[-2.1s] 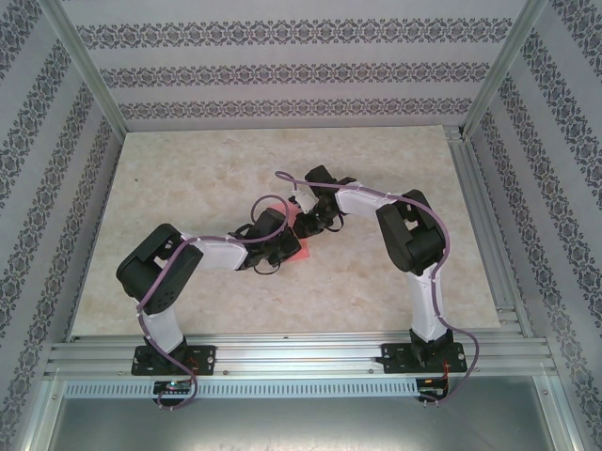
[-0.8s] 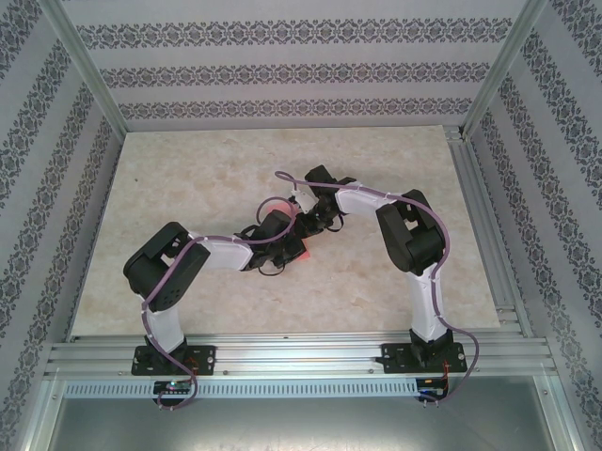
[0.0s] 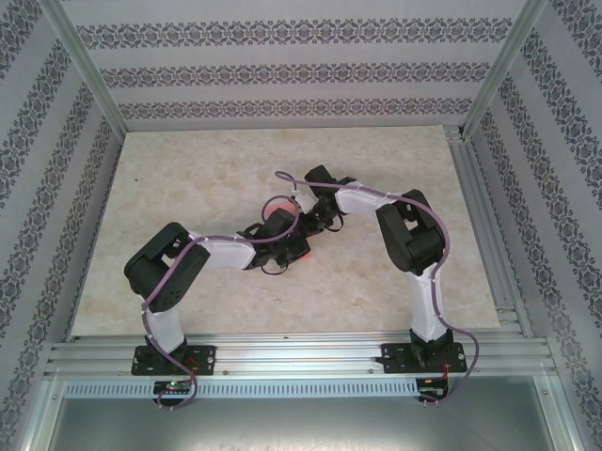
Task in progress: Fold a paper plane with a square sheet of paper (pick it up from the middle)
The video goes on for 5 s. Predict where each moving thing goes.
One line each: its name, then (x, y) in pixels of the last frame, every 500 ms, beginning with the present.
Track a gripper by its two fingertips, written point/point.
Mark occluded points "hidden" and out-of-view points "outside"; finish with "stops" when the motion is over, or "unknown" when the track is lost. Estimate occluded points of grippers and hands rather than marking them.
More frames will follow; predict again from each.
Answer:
robot's left gripper: (307, 251)/(307, 250) (308, 252)/(309, 252) (312, 251)/(312, 251) (312, 253)/(312, 253) (313, 252)/(313, 252) (313, 254)/(313, 254) (288, 237)/(289, 237) (287, 244)/(288, 244) (292, 242)/(292, 242) (292, 242)/(292, 242) (288, 237)/(288, 236)

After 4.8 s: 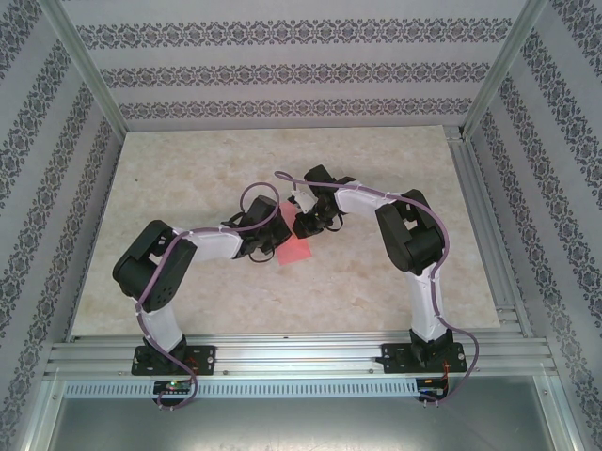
robot's right gripper: (296, 237)/(298, 237) (296, 237)/(298, 237) (296, 237)/(298, 237) (296, 237)/(298, 237) (296, 237)/(298, 237) (296, 237)/(298, 237) (296, 237)/(298, 237) (300, 223)/(308, 221) (293, 237)/(296, 236) (299, 241)/(302, 240) (300, 240)/(302, 240)

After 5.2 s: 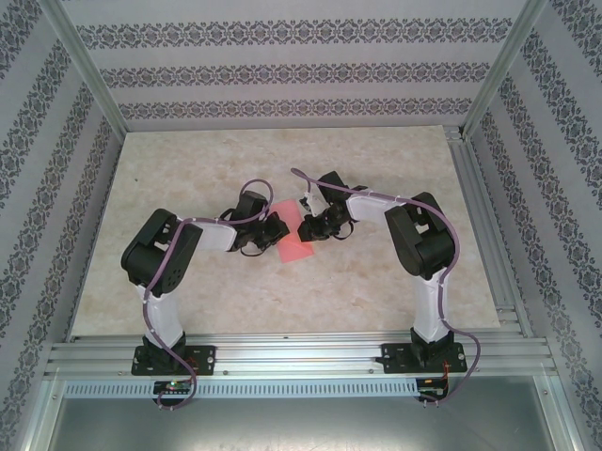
robot's left gripper: (287, 234)/(288, 233) (287, 233)/(288, 233) (287, 233)/(288, 233) (289, 234)/(290, 234) (290, 235)/(290, 235) (290, 235)/(290, 234) (287, 233)/(288, 233) (276, 230)/(278, 228) (277, 220)/(280, 217) (289, 238)/(292, 236) (288, 238)/(290, 237)
robot's right gripper: (300, 240)/(302, 240) (294, 237)/(297, 237) (293, 247)/(296, 247) (303, 251)/(306, 250) (310, 253)/(313, 253) (314, 254)/(317, 254) (314, 254)/(317, 254) (315, 254)/(321, 254) (313, 237)/(326, 238) (308, 241)/(319, 241) (303, 240)/(311, 240)

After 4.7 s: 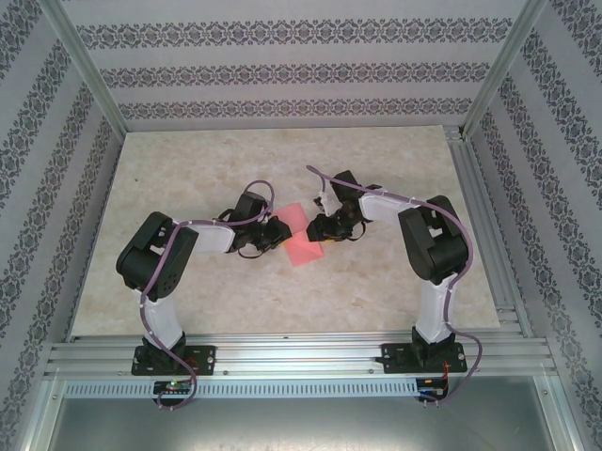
pink folded paper: (297, 234) (297, 234) (313, 230) (328, 226) (333, 229) (321, 243) (309, 256) stops
robot's left gripper: (289, 239)/(292, 237) (288, 239)/(290, 237) (287, 240)/(289, 238) (274, 218)/(277, 215) (218, 225)/(224, 219) (216, 234)/(222, 226) (287, 255)/(292, 253) (296, 260)/(299, 259) (297, 261)/(299, 260) (298, 259)/(302, 258) (301, 260)/(310, 254)
robot's right gripper: (308, 241)/(318, 241) (303, 239)/(311, 240) (307, 242)/(310, 243) (327, 227)/(328, 226) (332, 250)/(333, 249) (286, 275)/(298, 267) (333, 264)/(349, 266) (327, 264)/(341, 268) (326, 267)/(337, 271) (315, 260)/(326, 263) (308, 255)/(318, 261)

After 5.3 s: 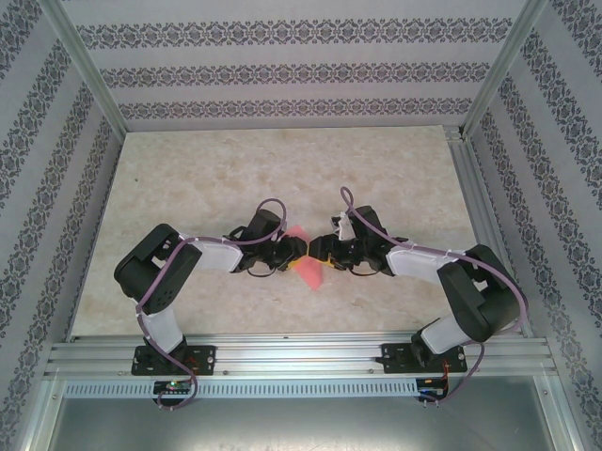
robot's left gripper: (301, 261)/(309, 254) (306, 259)/(310, 256) (307, 262)/(311, 258) (310, 261)/(314, 256) (313, 263)/(317, 259) (314, 262)/(314, 261) (307, 255)/(307, 255) (301, 256)/(302, 256) (304, 258)/(304, 257) stops
robot's right gripper: (306, 254)/(316, 260) (309, 255)/(319, 262) (310, 250)/(319, 258) (311, 247)/(319, 257) (311, 246)/(318, 255) (313, 246)/(321, 255) (320, 257)/(327, 261) (313, 265)/(316, 267) (310, 265)/(314, 267) (311, 270)/(315, 272) (315, 272)/(319, 273)

